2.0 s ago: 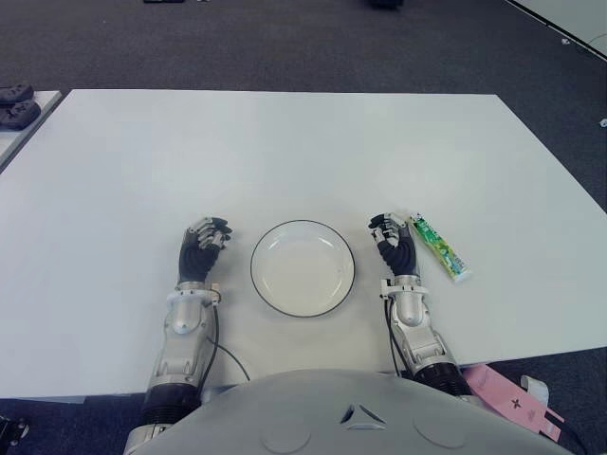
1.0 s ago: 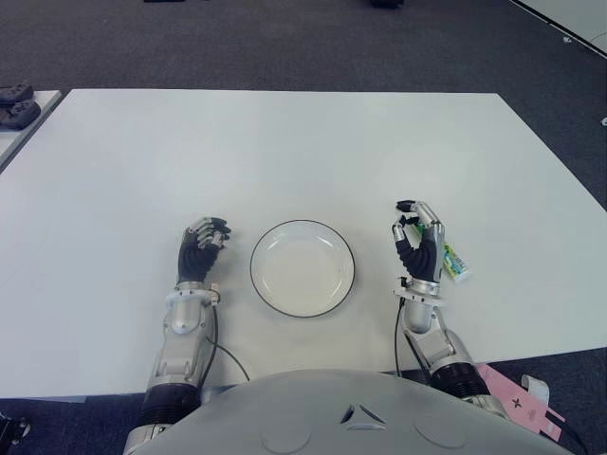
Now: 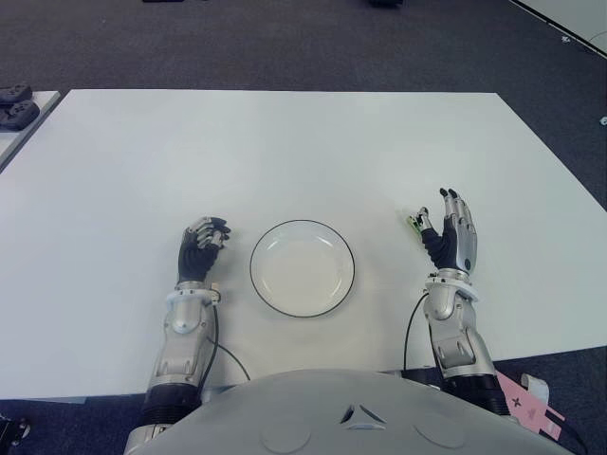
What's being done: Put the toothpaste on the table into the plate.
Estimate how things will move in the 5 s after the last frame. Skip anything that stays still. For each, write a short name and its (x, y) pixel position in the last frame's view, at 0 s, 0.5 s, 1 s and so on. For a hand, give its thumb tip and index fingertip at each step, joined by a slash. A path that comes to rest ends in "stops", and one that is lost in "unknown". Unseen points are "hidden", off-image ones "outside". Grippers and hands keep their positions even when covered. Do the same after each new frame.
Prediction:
right robot hand: (424, 208)/(441, 190) (422, 208)/(440, 194) (417, 213)/(436, 203) (414, 210)/(432, 200) (406, 214)/(423, 202) (402, 215)/(419, 201) (400, 218)/(417, 201) (400, 224)/(418, 202) (401, 230)/(418, 204) (405, 227)/(424, 200) (416, 216)/(436, 189)

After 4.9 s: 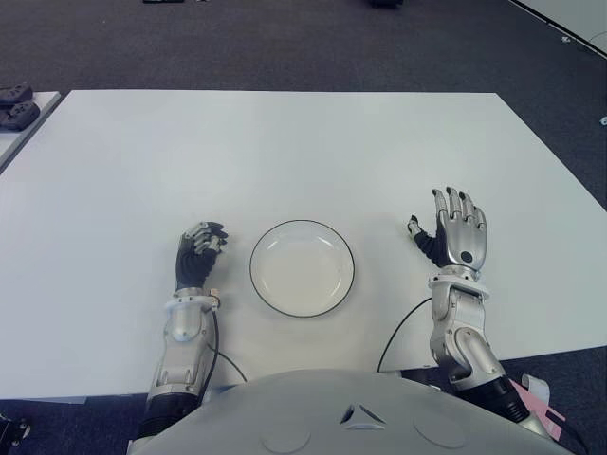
green toothpaste tube: (440, 251) (440, 251) (440, 251) (440, 251) (440, 251) (439, 253) (442, 249) (444, 246) (451, 246) (461, 247) (469, 250)
right robot hand: (414, 216)/(434, 190) (425, 215)/(445, 188) (425, 226)/(443, 202) (420, 245)/(434, 219) (419, 253)/(429, 230) (418, 253)/(426, 231) (420, 243)/(426, 220) (422, 240)/(428, 215) (428, 239)/(431, 218) (436, 240)/(433, 225) (442, 240)/(434, 231)

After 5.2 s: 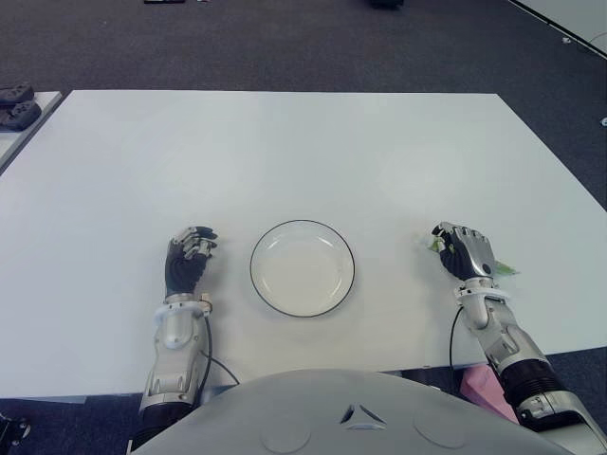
green toothpaste tube: (469, 256) (457, 265) (445, 268) (429, 268) (429, 268) (429, 268) (429, 268) (429, 268) (429, 269) (428, 272) (427, 274)
right robot hand: (440, 240)/(432, 232) (432, 244)/(428, 236) (428, 240)/(423, 234) (423, 228)/(416, 217) (420, 229)/(414, 217) (414, 233)/(413, 217) (399, 250)/(413, 217) (403, 263)/(414, 230) (404, 276)/(415, 245) (405, 283)/(418, 251) (402, 275)/(419, 244)

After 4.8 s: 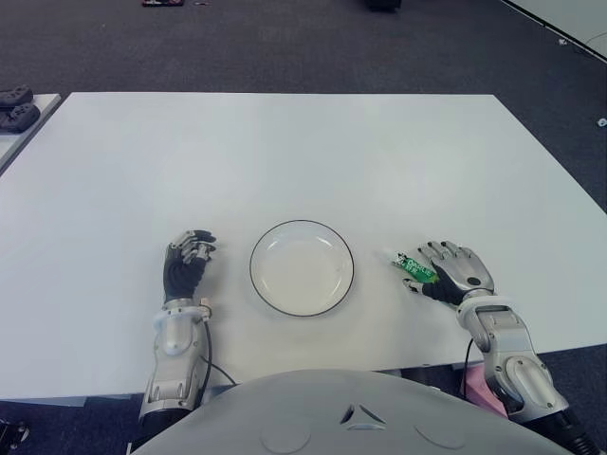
green toothpaste tube: (427, 276) (428, 270) (427, 268) (435, 268) (443, 268) (448, 268) (448, 269) (447, 270) (434, 269) (422, 247) (396, 237)
right robot hand: (403, 281)/(418, 248) (399, 267)/(419, 237) (401, 261)/(418, 228) (409, 260)/(420, 236) (418, 259)/(422, 243) (423, 259)/(423, 246) (424, 260)/(424, 247) (420, 264)/(422, 247) (406, 261)/(408, 244) (392, 238)/(397, 219) (364, 228)/(367, 208)

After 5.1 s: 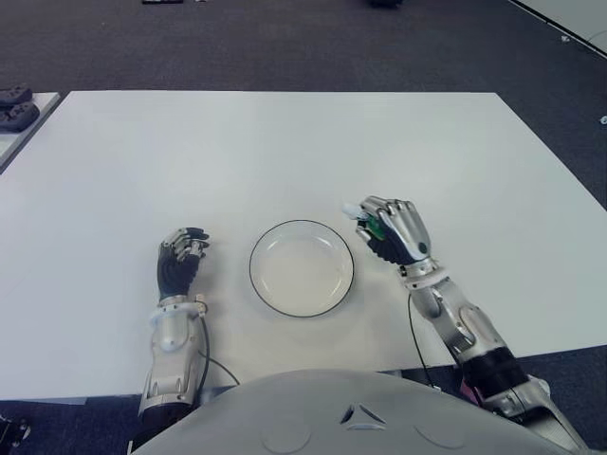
green toothpaste tube: (390, 236) (353, 239) (322, 249) (310, 261) (307, 265) (303, 269) stops
right robot hand: (358, 227)/(360, 207) (323, 238)/(321, 215) (296, 253)/(288, 231) (287, 276)/(273, 253) (286, 292)/(264, 253) (286, 309)/(255, 252) (289, 305)/(258, 245) (293, 296)/(265, 235) (301, 270)/(289, 209) (325, 224)/(337, 179) (361, 201)/(366, 184)

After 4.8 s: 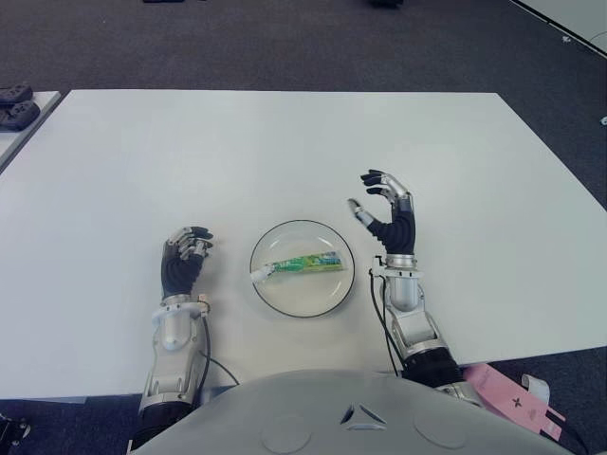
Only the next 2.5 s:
right robot hand: (349, 201)/(363, 181) (378, 202)/(370, 189) (380, 208)/(370, 199) (379, 214)/(367, 208) (376, 221)/(363, 217) (377, 227)/(363, 224)

